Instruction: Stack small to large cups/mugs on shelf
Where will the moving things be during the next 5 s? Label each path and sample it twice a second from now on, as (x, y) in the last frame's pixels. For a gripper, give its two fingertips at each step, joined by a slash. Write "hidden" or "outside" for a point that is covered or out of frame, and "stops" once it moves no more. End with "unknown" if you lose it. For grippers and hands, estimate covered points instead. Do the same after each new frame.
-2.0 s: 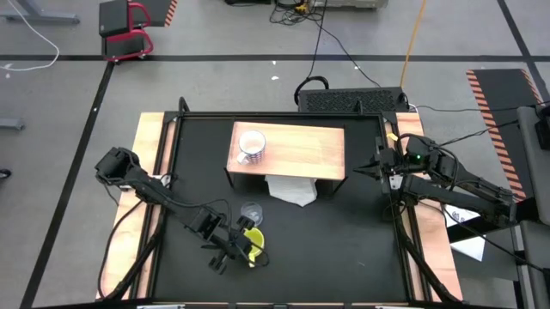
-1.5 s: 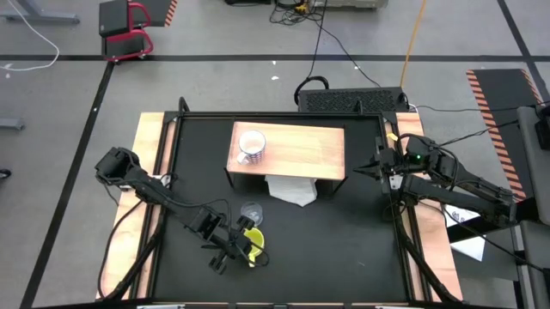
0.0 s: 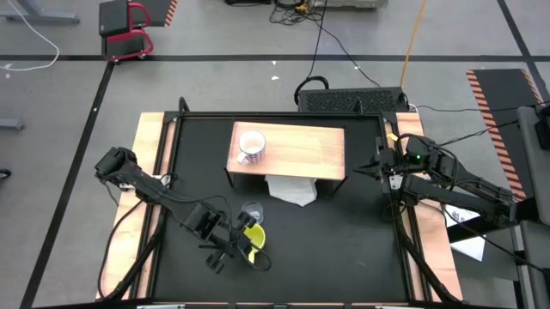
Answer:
yellow mug: (253, 239) (255, 236) (255, 234) (257, 233) (263, 221) (266, 212) (268, 203) (268, 202) (269, 197) (272, 187) (271, 187)
left gripper: (246, 248)/(248, 244) (247, 244)/(250, 240) (247, 242)/(249, 238) (249, 240)/(252, 236) (257, 228)/(259, 224) (259, 219)/(261, 214) (262, 209)/(264, 205) (262, 208)/(264, 203) (262, 202)/(264, 198) (263, 191)/(265, 186) (262, 191)/(264, 186)

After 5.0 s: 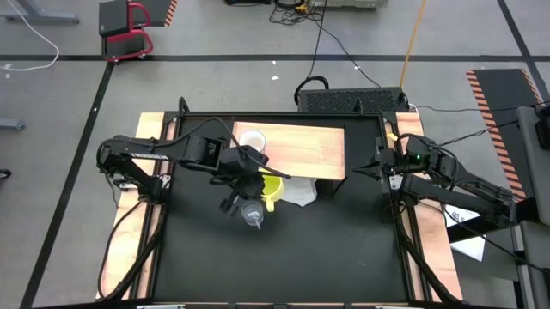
yellow mug: (271, 187) (274, 180) (279, 167) (282, 160) (280, 162) (280, 161) (280, 159) (280, 157) (279, 154) (289, 155) (291, 155)
left gripper: (262, 191)/(264, 186) (266, 184)/(267, 179) (272, 172)/(273, 167) (276, 165)/(278, 160) (274, 167)/(276, 163) (275, 166)/(277, 162) (276, 165)/(278, 160) (276, 162)/(278, 158) (276, 159)/(278, 154) (288, 160)/(290, 156) (291, 160)/(293, 156)

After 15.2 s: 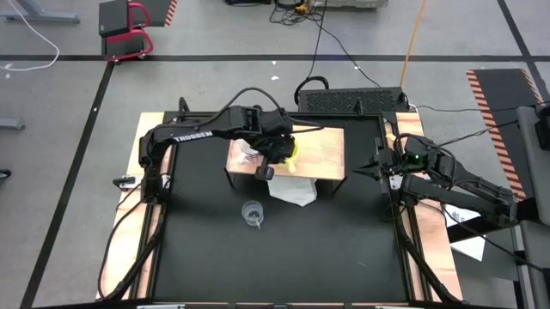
left gripper: (286, 157)/(288, 153) (283, 161)/(284, 157) (283, 162)/(284, 157) (283, 162)/(284, 158) (282, 164)/(285, 157) (281, 168)/(285, 154) (279, 167)/(284, 153) (276, 163)/(278, 153) (268, 160)/(269, 155) (253, 163)/(253, 161) (239, 170)/(239, 168)

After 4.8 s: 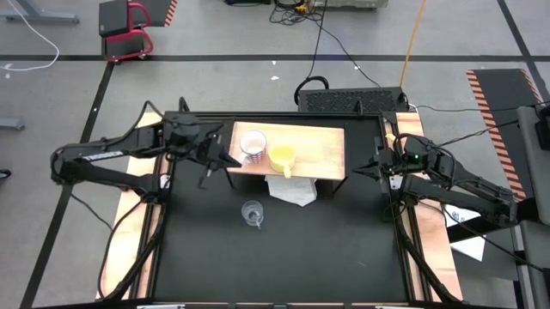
left gripper: (242, 167)/(242, 165) (236, 176)/(236, 174) (230, 185)/(230, 183) (225, 195)/(225, 193) (224, 198)/(224, 197) (223, 200)/(223, 198) (223, 200)/(223, 198) (224, 199)/(224, 197) (224, 196)/(224, 195) (224, 194)/(224, 192) (238, 205)/(239, 204)

